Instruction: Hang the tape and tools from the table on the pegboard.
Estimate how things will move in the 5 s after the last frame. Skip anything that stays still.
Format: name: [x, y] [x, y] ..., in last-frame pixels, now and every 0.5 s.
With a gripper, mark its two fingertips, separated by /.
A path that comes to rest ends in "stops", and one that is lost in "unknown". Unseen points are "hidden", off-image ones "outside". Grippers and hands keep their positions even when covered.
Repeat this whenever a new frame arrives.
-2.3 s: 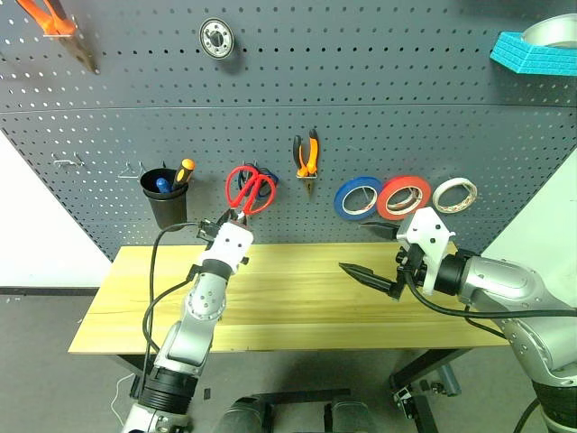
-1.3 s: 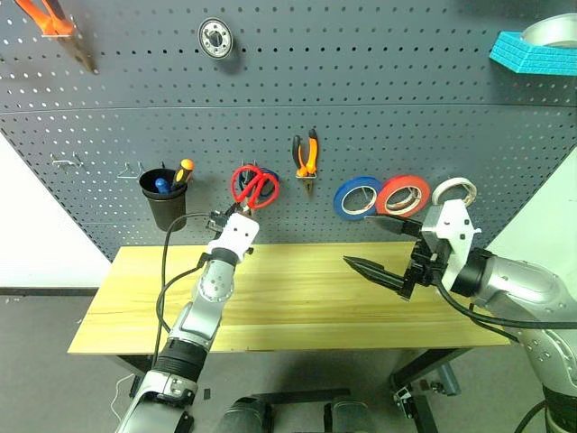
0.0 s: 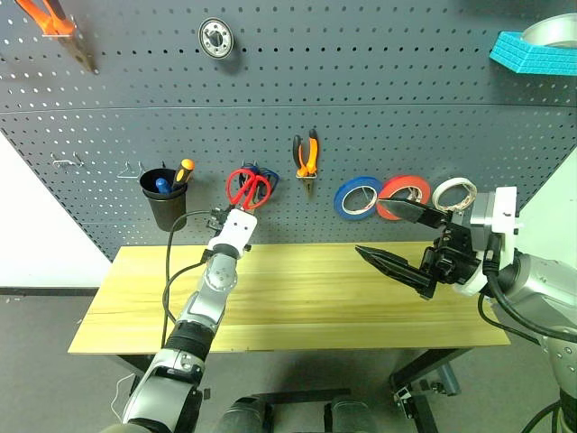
left gripper: [235, 205]/[245, 208] [238, 204]/[255, 208] [219, 232]/[249, 246] [179, 257]/[215, 260] [174, 270]/[211, 270] [183, 279]/[216, 278] [182, 285]/[215, 283] [187, 284]/[218, 282] [185, 286]/[214, 283] [188, 286]/[213, 283] [193, 285]/[211, 283]
right gripper: [376, 200]/[355, 246] [378, 202]/[355, 247] [378, 205]/[354, 249] [369, 221]/[350, 266] [366, 228]/[347, 273] [367, 227]/[348, 273] [368, 227]/[349, 274] [370, 228]/[352, 274] [370, 234]/[352, 279] [372, 242]/[355, 289] [376, 251]/[359, 299]

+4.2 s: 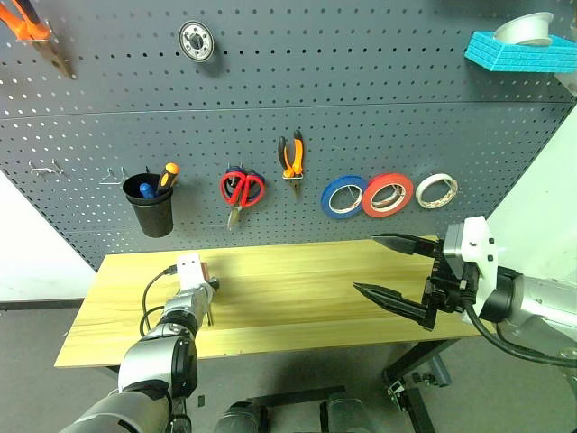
red-handled scissors: [241, 194] [241, 193] [242, 192] [243, 191] [243, 190] [243, 190] [247, 188] [251, 189] [257, 190] stops
red-handled screwdriver: [206, 285] [206, 284] [206, 284] [207, 283] [211, 284] [215, 284] [220, 284] [242, 261] [252, 195] [226, 128] [188, 90]
left gripper: [185, 286]/[214, 283] [190, 285]/[212, 283] [195, 285]/[211, 283] [199, 284]/[211, 282] [204, 283]/[215, 282] [208, 282]/[219, 282] [213, 281]/[224, 283] [236, 258]/[248, 262] [244, 191]/[260, 197] [216, 125]/[235, 133] [178, 84]/[199, 94]
right gripper: [371, 236]/[353, 283] [374, 245]/[357, 293] [377, 254]/[360, 303] [380, 259]/[364, 309] [378, 260]/[361, 309] [375, 260]/[358, 309] [374, 260]/[356, 307] [371, 254]/[354, 300] [367, 245]/[351, 289] [368, 241]/[351, 285] [374, 242]/[358, 287]

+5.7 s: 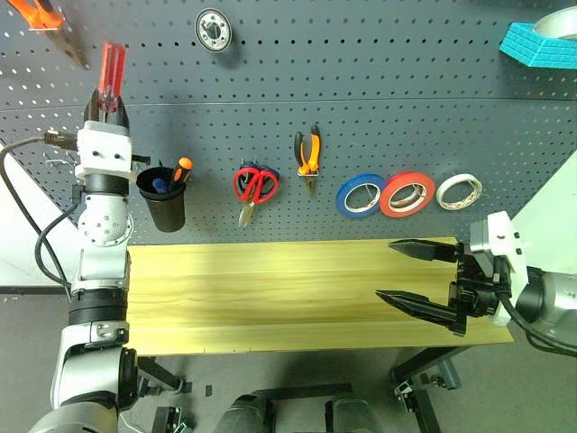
red-handled scissors: [253, 189] [245, 183] [249, 176] [247, 173] [245, 169] [244, 166] [245, 166] [245, 170] [249, 182] [251, 189] [253, 192]
red-handled screwdriver: [109, 95] [138, 81] [124, 92] [124, 97] [124, 100] [133, 122] [145, 150] [147, 151] [160, 161] hidden hidden
left gripper: [96, 88]/[120, 94] [126, 79]/[149, 84] [114, 88]/[136, 94] [114, 93]/[136, 98] [114, 97]/[136, 102] [108, 98]/[141, 104] [102, 88]/[153, 98] [110, 60]/[166, 78] [134, 16]/[192, 45] [202, 32]/[250, 72] [213, 120]/[249, 152]
right gripper: [388, 244]/[375, 291] [398, 256]/[385, 305] [408, 262]/[393, 309] [458, 177]/[452, 220] [495, 117]/[495, 154] [506, 102]/[508, 137] [507, 100]/[506, 137] [507, 97]/[500, 139] [504, 86]/[488, 135] [487, 115]/[459, 166] [456, 176]/[428, 214]

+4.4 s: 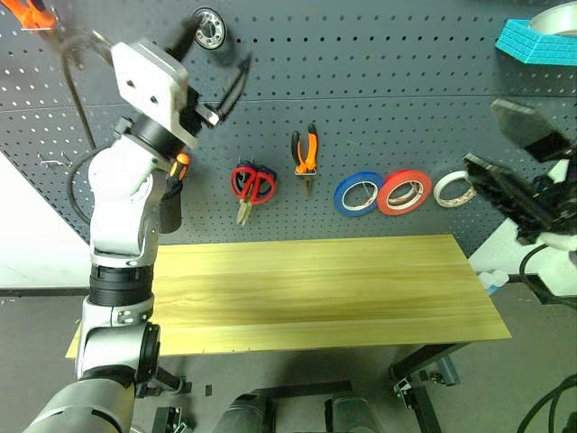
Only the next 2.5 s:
left gripper: [200, 14]/[250, 56] [211, 103]/[249, 136] [221, 191]/[249, 216] [228, 266]/[247, 285] [217, 294]/[234, 313] [220, 296]/[237, 314]
right gripper: [493, 103]/[465, 156] [463, 164]/[434, 204] [432, 225]/[403, 252] [412, 278]/[381, 295] [420, 306]/[392, 325] [413, 307]/[389, 325]

